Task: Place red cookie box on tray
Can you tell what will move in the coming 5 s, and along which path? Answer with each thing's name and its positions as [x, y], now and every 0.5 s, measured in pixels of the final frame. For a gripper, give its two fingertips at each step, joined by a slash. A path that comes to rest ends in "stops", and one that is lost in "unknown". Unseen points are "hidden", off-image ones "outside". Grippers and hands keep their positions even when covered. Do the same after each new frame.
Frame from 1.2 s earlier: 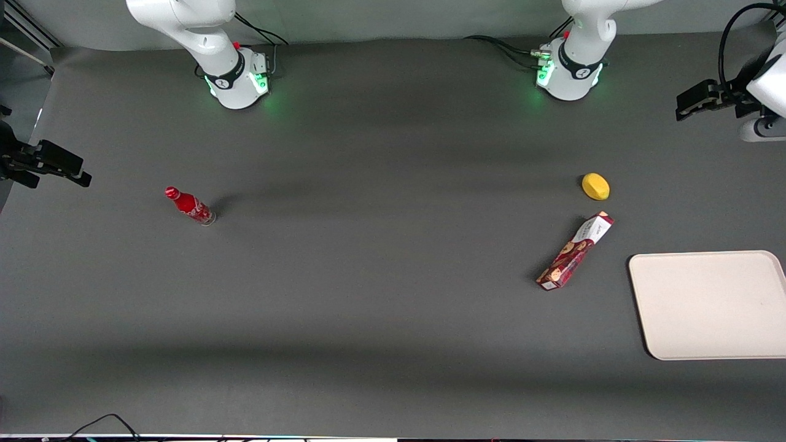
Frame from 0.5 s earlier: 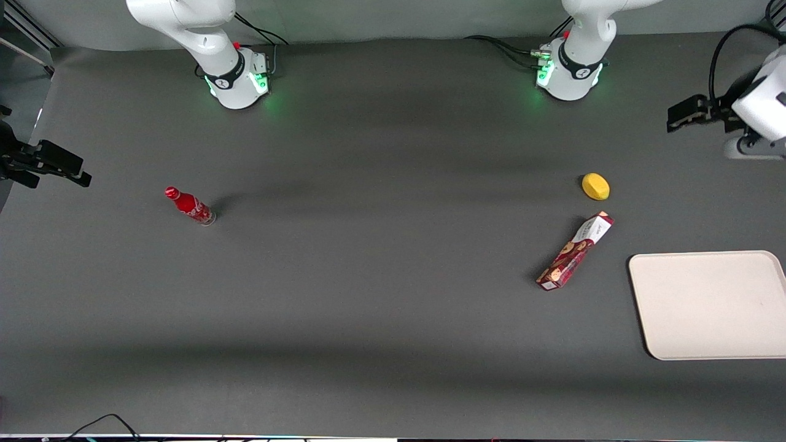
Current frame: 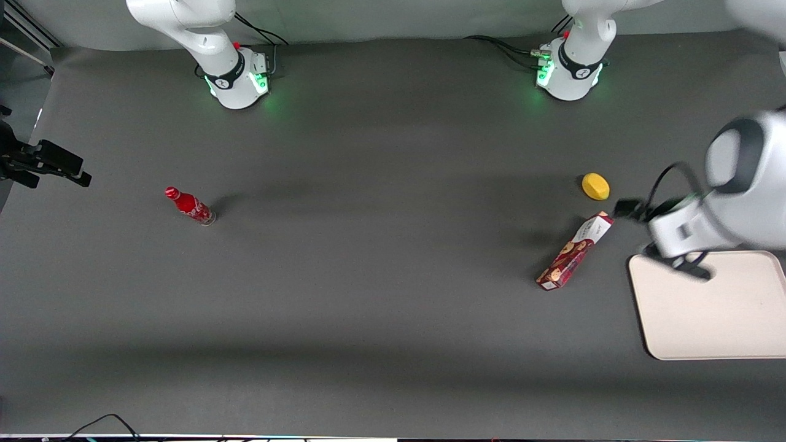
red cookie box: [576, 250] [576, 250] [576, 250] [599, 237] [622, 222] [729, 196] hidden hidden hidden [782, 295] [782, 295]
right gripper: [617, 217]/[615, 206] [568, 261]/[561, 248] [558, 270]/[546, 259] [586, 263]/[579, 253] [616, 255]/[614, 248] [731, 235]/[729, 228] outside outside outside outside outside

